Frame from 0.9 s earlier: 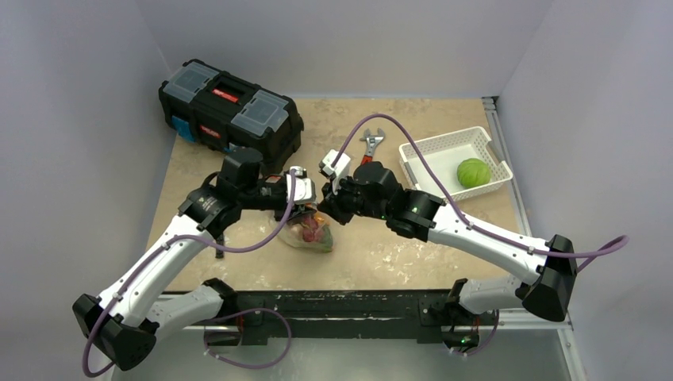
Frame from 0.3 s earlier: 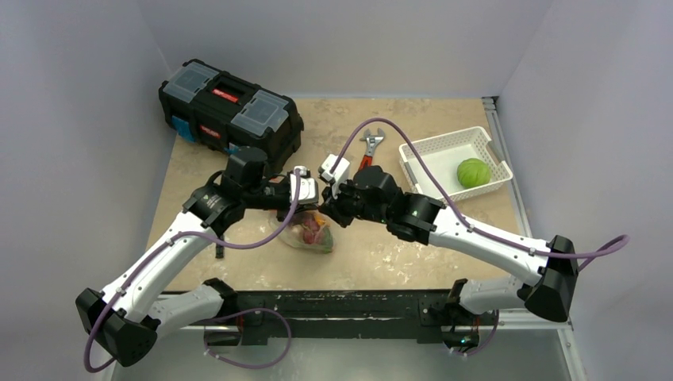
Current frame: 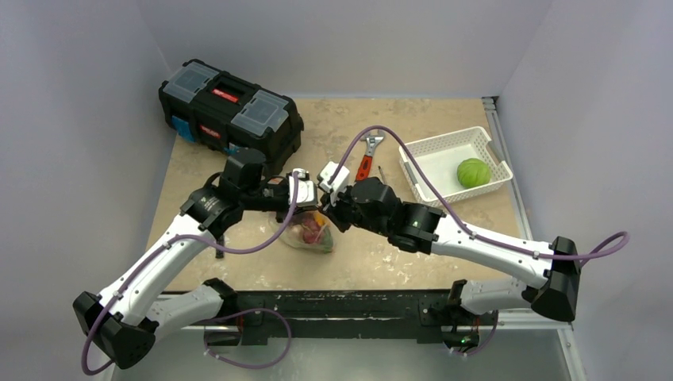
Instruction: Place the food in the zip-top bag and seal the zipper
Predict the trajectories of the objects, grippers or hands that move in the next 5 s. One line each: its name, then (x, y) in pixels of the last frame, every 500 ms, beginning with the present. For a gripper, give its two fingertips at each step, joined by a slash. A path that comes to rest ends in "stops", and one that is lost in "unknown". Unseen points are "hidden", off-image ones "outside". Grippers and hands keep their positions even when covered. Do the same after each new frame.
clear zip-top bag of food with red zipper: (307, 228) (310, 229) (310, 229) (310, 230) (325, 224) (332, 224) (339, 223) stops
robot's left gripper: (317, 205)/(317, 206) (317, 201)/(317, 202) (315, 203)/(315, 203) (314, 202)/(314, 203) (309, 196)/(310, 197) (293, 194)/(293, 195) (287, 189)/(290, 198) (280, 181)/(288, 199) (269, 155)/(289, 184) (239, 141)/(272, 164) (155, 168)/(192, 174)
robot's right gripper: (320, 209)/(320, 209) (331, 206)/(331, 206) (326, 207)/(333, 199) (317, 207)/(317, 207) (357, 192)/(357, 192) (380, 198)/(380, 198) (380, 202)/(380, 202) (371, 205)/(376, 202) (360, 208)/(382, 196) (392, 169)/(425, 160) (505, 144)/(537, 141)

